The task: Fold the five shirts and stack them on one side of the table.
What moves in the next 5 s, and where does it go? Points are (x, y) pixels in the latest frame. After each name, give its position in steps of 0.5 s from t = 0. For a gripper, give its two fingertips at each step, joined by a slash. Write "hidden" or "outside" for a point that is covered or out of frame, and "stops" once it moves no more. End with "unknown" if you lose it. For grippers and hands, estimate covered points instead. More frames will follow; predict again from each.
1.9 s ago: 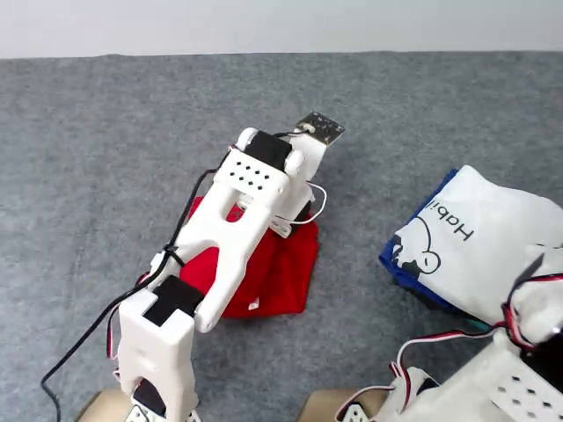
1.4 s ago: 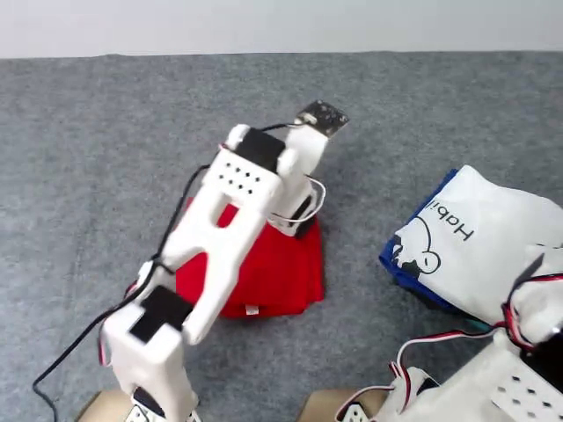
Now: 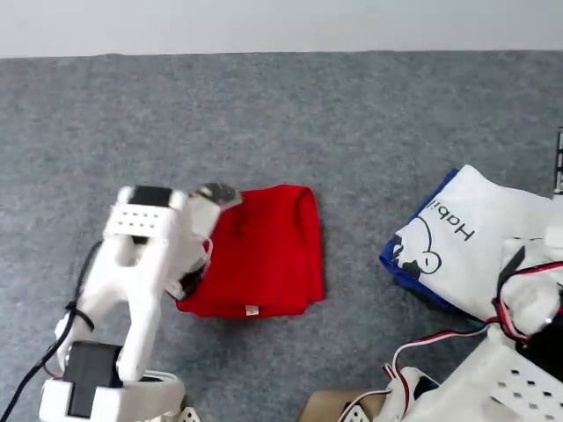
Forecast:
red folded shirt: (250, 253) (248, 257) (247, 258) (246, 258) (246, 258) (249, 257) (252, 257) (252, 257) (252, 257) (253, 257) (265, 243)
left gripper: (178, 290)/(187, 296) (181, 300)/(190, 305) (144, 294)/(155, 298) (96, 284)/(111, 287) (55, 285)/(71, 287) (37, 292)/(52, 291) (36, 297)/(51, 295) stops
right gripper: (537, 262)/(524, 258) (537, 262)/(524, 258) (480, 242)/(464, 240) (409, 216)/(390, 218) (331, 203)/(310, 209) (311, 202)/(293, 209) (307, 205)/(291, 211) (282, 229)/(266, 233) (262, 241)/(245, 243) (269, 244)/(255, 246) (290, 228)/(279, 232)

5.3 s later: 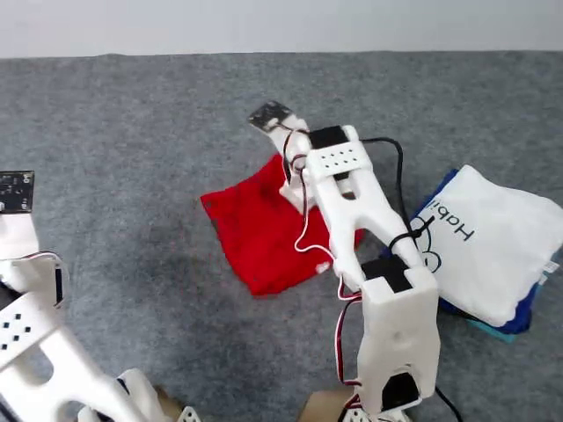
red folded shirt: (281, 223) (270, 205) (272, 198) (273, 191) (273, 190) (273, 188) (281, 186) (300, 183) (357, 179) (418, 187) (468, 203)
right gripper: (316, 201)/(306, 209) (300, 179)/(294, 189) (303, 175)/(294, 179) (305, 172)/(293, 172) (298, 177)/(287, 176) (292, 182)/(281, 179) (293, 181)/(282, 177) (305, 170)/(295, 167) (362, 167)/(352, 164) (428, 180)/(417, 175) (486, 199)/(476, 193)

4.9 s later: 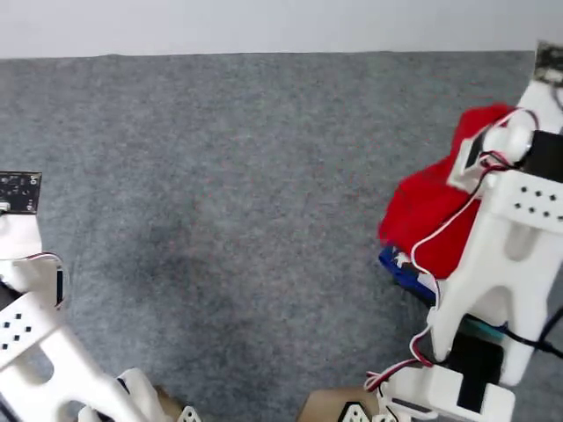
red folded shirt: (466, 197) (476, 226) (482, 241) (486, 247) (487, 249) stops
left gripper: (39, 298)/(54, 298) (39, 298)/(54, 298) (39, 298)/(54, 298) (39, 298)/(54, 298) (39, 298)/(54, 298) (39, 298)/(54, 298) (52, 293)/(66, 292) (73, 284)/(87, 283) (94, 274)/(109, 274) (123, 275)/(137, 275) (156, 283)/(169, 283)
right gripper: (479, 193)/(470, 187) (511, 222)/(501, 216) (515, 226)/(503, 218) (502, 214)/(485, 204) (484, 231)/(464, 222) (508, 243)/(488, 233) (507, 245)/(487, 235) (470, 252)/(449, 244) (433, 258)/(410, 253) (403, 269)/(380, 266) (377, 281)/(356, 281)

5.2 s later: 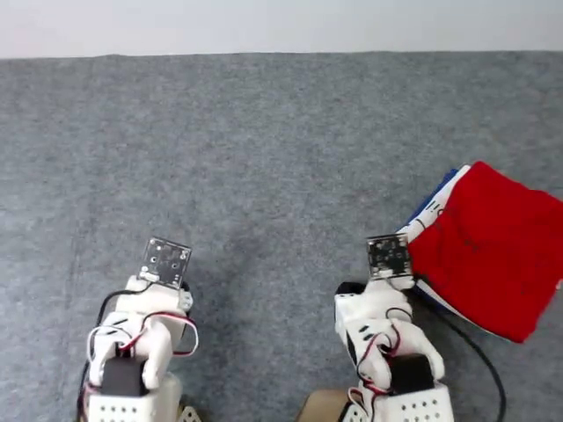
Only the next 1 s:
right gripper: (367, 286)/(346, 288) (359, 302)/(340, 304) (361, 309)/(343, 311)

